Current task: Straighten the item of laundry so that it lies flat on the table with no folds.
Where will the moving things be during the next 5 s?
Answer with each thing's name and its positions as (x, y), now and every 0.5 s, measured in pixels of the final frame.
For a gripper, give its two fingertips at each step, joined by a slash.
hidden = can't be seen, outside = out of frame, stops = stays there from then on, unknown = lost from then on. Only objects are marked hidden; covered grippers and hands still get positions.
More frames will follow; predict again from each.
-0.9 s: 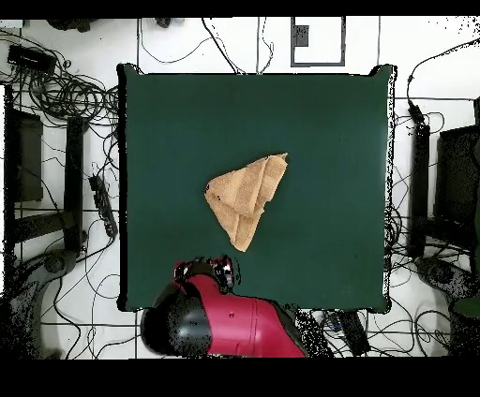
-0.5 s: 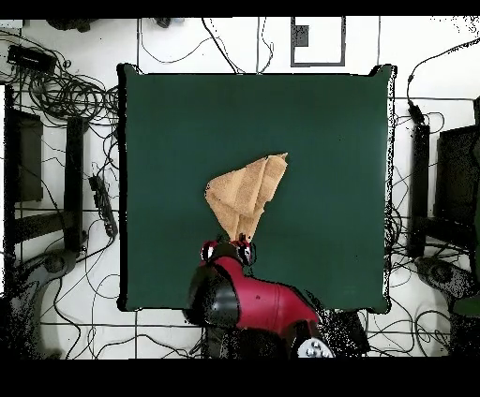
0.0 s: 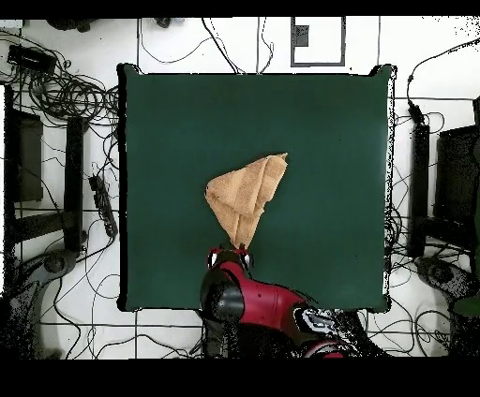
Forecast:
gripper: (224, 245)/(238, 245) (216, 253)/(230, 254) (214, 253)/(228, 254) (213, 246)/(227, 248) (214, 248)/(228, 250) (212, 252)/(227, 254) (221, 237)/(235, 239) (265, 210)/(280, 214) (300, 188)/(314, 192) (299, 183)/(312, 188) (287, 179)/(301, 183)

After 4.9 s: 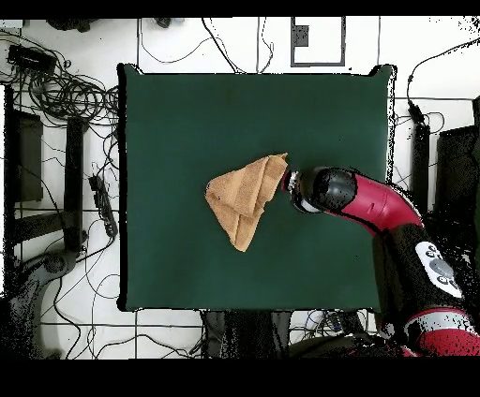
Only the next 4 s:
gripper: (289, 182)/(303, 186) (281, 172)/(296, 176) (276, 171)/(291, 174) (271, 173)/(285, 176) (269, 177)/(283, 179) (270, 187)/(284, 190) (269, 204)/(282, 207) (259, 215)/(273, 217) (227, 228)/(242, 230)

